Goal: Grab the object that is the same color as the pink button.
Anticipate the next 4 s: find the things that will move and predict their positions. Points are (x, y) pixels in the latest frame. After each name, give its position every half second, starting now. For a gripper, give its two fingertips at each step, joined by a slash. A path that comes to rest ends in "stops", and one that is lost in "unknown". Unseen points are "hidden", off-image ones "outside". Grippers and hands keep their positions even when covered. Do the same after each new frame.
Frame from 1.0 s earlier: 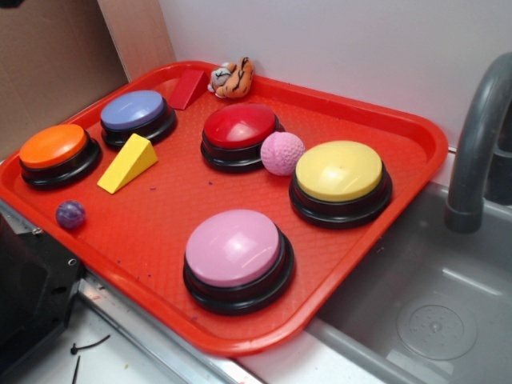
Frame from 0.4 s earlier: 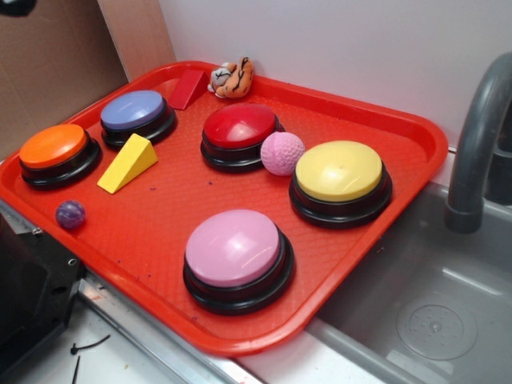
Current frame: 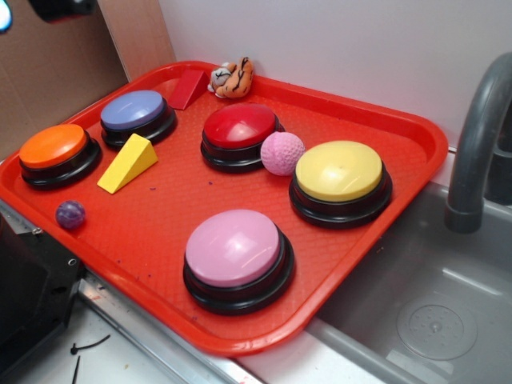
pink dimpled ball: (282, 154) (282, 154) (282, 154) (282, 154) (282, 156) (282, 158) (270, 131) (200, 68) (119, 19)
robot's right gripper: (5, 25)/(72, 10) (110, 63)/(180, 23) (196, 117)/(254, 75) (247, 147)/(295, 108) (258, 170)/(303, 136) (269, 171)/(302, 149) (265, 146)/(300, 128) (197, 74)/(238, 55) (113, 22)/(154, 13)

